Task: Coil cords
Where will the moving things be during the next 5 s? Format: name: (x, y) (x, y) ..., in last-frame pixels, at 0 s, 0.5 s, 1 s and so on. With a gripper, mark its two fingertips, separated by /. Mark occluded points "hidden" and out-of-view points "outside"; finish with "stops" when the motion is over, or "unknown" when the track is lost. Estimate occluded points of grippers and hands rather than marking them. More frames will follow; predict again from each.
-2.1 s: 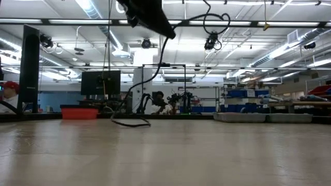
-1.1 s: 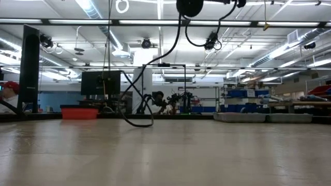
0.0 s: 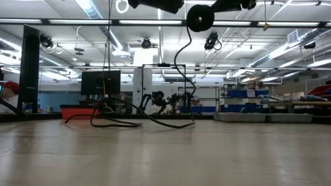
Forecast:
black spool: (200, 18) (200, 3) (201, 2) (200, 1) (199, 1) (195, 0) (185, 9) (186, 24) (190, 27) (193, 30) (198, 25)
robot's left gripper: (177, 13)/(181, 7) (168, 39)/(174, 37) (170, 42)/(176, 43) (172, 44)/(178, 44) (176, 43)/(177, 43) (182, 37)/(182, 37) (191, 39)/(191, 39) (182, 31)/(182, 31) (177, 25)/(177, 25) (175, 26)/(175, 26) (173, 27)/(174, 27)
robot's right gripper: (210, 9)/(210, 9) outside outside outside outside outside (194, 2)/(194, 2) (197, 16)/(197, 16) (202, 18)/(202, 18) (203, 19)/(203, 19) (208, 15)/(208, 15)

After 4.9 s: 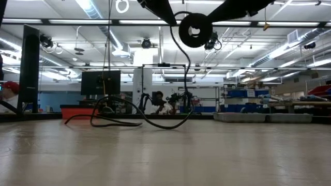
black cord: (145, 116) (143, 114) (141, 113) (140, 110) (139, 108) (129, 107) (124, 107) (125, 111) stops
black spool: (195, 30) (208, 5) (212, 4) (212, 3) (210, 2) (207, 1) hidden hidden (186, 5) (187, 14) (196, 17)
robot's left gripper: (175, 26)/(175, 26) (170, 36)/(171, 35) (180, 43)/(183, 42) (187, 50)/(192, 48) (190, 51)/(190, 51) (190, 51)/(190, 51) (188, 55)/(188, 55) (194, 59)/(194, 59) (194, 63)/(194, 63) (195, 62)/(196, 62) (183, 63)/(185, 62)
robot's right gripper: (206, 20)/(206, 20) outside outside outside outside outside outside outside outside (197, 7)/(197, 7) (208, 6)/(208, 6)

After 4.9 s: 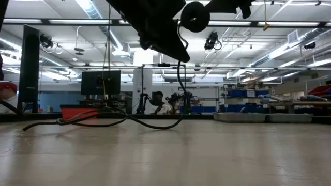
black cord: (125, 115) (125, 111) (126, 109) (127, 108) (127, 107) (127, 107) (127, 107) (127, 109) (129, 114) stops
black spool: (195, 17) (200, 18) (205, 18) (207, 21) (205, 26) (203, 24) (200, 23) (204, 15) (215, 1) (218, 0) hidden
robot's left gripper: (187, 61)/(188, 61) (183, 62)/(186, 61) (171, 56)/(174, 56) (188, 29)/(191, 27) (190, 27)/(193, 25) (196, 25)/(196, 25) (189, 32)/(189, 32) (195, 13)/(195, 13) outside outside outside
robot's right gripper: (205, 9)/(205, 9) (211, 8)/(211, 8) (215, 11)/(215, 11) (216, 16)/(216, 16) (212, 14)/(212, 14) (210, 13)/(210, 13) outside/(217, 2) (231, 42)/(229, 45) (207, 49)/(208, 52) (200, 39)/(198, 44) (195, 32)/(194, 36)

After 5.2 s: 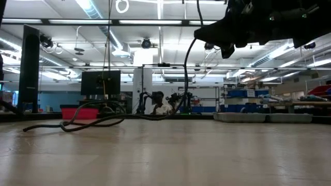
black cord: (129, 116) (130, 119) (130, 116) (130, 113) (129, 110) (129, 111) (129, 111) (129, 112) (142, 116) stops
black spool: hidden (198, 14) (202, 15) (206, 15) (209, 15) (213, 11) (217, 5) (220, 1) hidden hidden hidden
robot's left gripper: outside (190, 15)/(190, 15) (185, 22)/(185, 22) (194, 21)/(194, 21) (196, 14)/(196, 14) (198, 10)/(198, 10) outside outside outside outside outside
robot's right gripper: (195, 35)/(195, 36) (214, 52)/(214, 52) (228, 28)/(228, 28) outside outside outside outside outside outside outside outside

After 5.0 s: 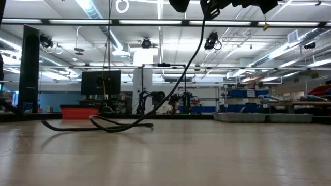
black cord: (142, 118) (145, 122) (148, 126) (151, 125) (148, 127) (147, 128) (144, 127) (140, 127) stops
black spool: hidden hidden hidden (208, 3) (205, 2) (201, 5) (199, 9) (197, 11) (197, 11) (197, 13) (202, 11)
robot's left gripper: outside outside outside (196, 8)/(196, 8) (194, 1)/(194, 1) (191, 8)/(191, 8) (188, 16)/(188, 16) (188, 18)/(188, 18) (188, 19)/(188, 19) (189, 19)/(189, 19) (185, 11)/(187, 9)
robot's right gripper: outside outside (218, 10)/(218, 10) (228, 9)/(224, 13) (233, 28)/(227, 34) (222, 9)/(220, 13) outside outside outside/(193, 3) (194, 6)/(194, 6) (199, 8)/(199, 8)

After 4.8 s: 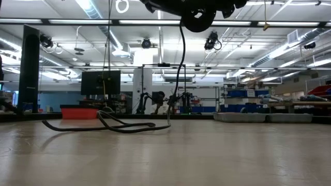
black spool: (198, 13) (207, 8) (215, 5) (221, 2) hidden hidden hidden (204, 3) (205, 5) (199, 12) (193, 25)
robot's left gripper: (188, 15)/(189, 14) (176, 12)/(177, 8) (175, 31)/(175, 27) (176, 41)/(179, 38) (178, 39)/(182, 35) (180, 45)/(184, 43) (181, 47)/(182, 46) (186, 44)/(186, 44) (187, 60)/(187, 60) (190, 55)/(191, 55) (198, 60)/(198, 60)
robot's right gripper: (196, 6)/(196, 6) outside outside outside outside outside outside outside (208, 1)/(208, 1) (203, 5)/(203, 5) (195, 24)/(195, 24)

